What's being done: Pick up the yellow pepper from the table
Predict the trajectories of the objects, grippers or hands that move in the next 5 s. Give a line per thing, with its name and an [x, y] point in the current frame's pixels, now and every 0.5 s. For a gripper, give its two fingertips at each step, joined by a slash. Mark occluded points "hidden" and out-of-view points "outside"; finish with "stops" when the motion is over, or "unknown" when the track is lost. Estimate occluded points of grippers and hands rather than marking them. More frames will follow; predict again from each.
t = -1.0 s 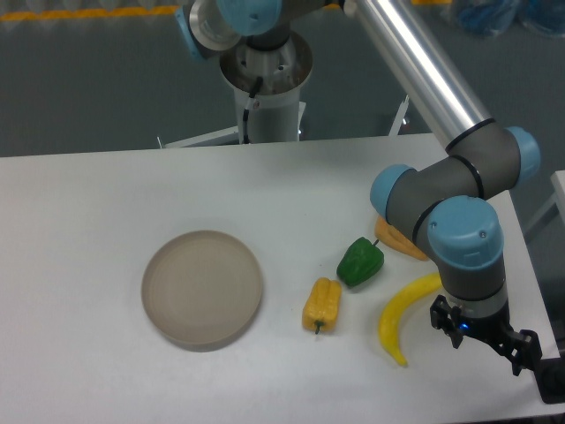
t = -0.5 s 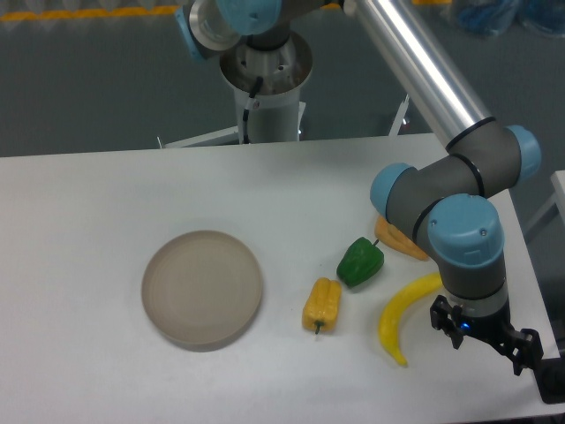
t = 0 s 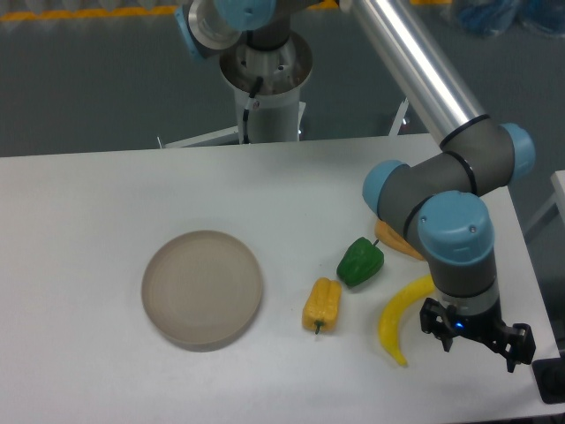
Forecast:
yellow pepper: [322, 306] [322, 306] [322, 306] [322, 306] [322, 306] [322, 306] [322, 306] [323, 308] [344, 319] [401, 294] [432, 275]
gripper: [514, 368]/[454, 348] [467, 340]/[406, 328] [386, 296]/[331, 285] [365, 295]/[315, 285] [358, 296]/[310, 285] [351, 295]/[304, 283] [348, 301]/[302, 289] [334, 302]/[317, 297] [354, 315]/[336, 311] [420, 292]/[400, 287] [452, 264]/[433, 257]

